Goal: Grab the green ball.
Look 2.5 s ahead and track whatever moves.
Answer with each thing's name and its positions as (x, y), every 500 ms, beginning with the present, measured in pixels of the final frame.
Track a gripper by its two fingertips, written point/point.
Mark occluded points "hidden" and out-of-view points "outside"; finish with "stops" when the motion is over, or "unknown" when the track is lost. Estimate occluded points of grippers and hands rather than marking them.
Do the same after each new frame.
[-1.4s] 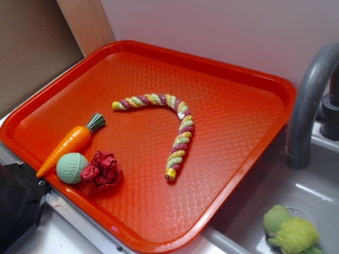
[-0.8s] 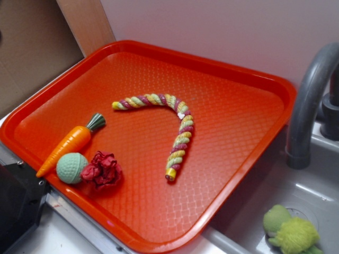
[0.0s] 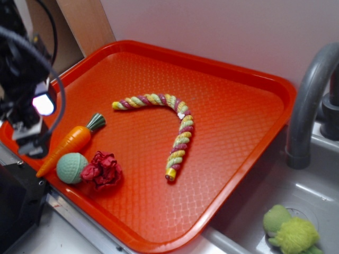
green dimpled ball: (72, 168) (74, 169) (75, 170) (73, 168) (70, 166) (66, 164)
orange toy carrot: (73, 143) (90, 140) (107, 137) (118, 139) (125, 146) (132, 153)
crumpled red paper: (102, 170) (104, 170) (105, 170) (106, 171) (108, 171) (109, 171)
robot's right gripper: (58, 108)/(54, 138) (58, 137)/(50, 169) (81, 143)/(72, 178) (89, 149)/(75, 185) (96, 158)/(82, 191) (82, 153)/(73, 174)

